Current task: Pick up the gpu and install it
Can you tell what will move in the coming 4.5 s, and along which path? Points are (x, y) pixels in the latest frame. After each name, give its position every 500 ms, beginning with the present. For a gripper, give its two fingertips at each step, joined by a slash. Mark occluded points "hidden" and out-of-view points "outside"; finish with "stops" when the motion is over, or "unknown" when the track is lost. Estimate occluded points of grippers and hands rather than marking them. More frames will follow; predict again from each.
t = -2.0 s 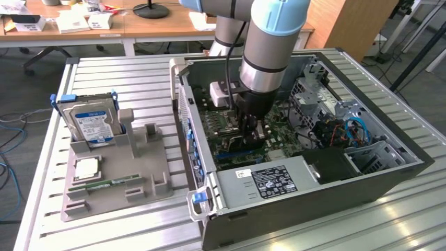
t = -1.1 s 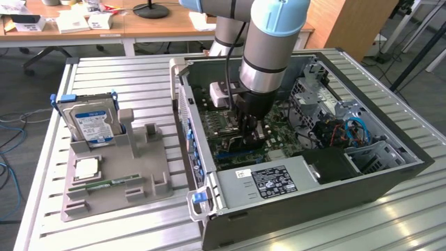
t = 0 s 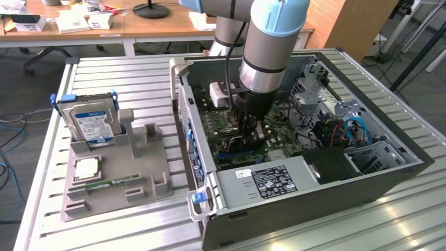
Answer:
gripper: (240, 142)/(243, 147) (240, 141)/(243, 147) (240, 140)/(243, 148) (240, 140)/(243, 148) (240, 138)/(244, 146) (241, 136)/(245, 143) (242, 132)/(246, 140) (243, 126)/(247, 134) (245, 121)/(249, 129) (246, 116)/(250, 124)

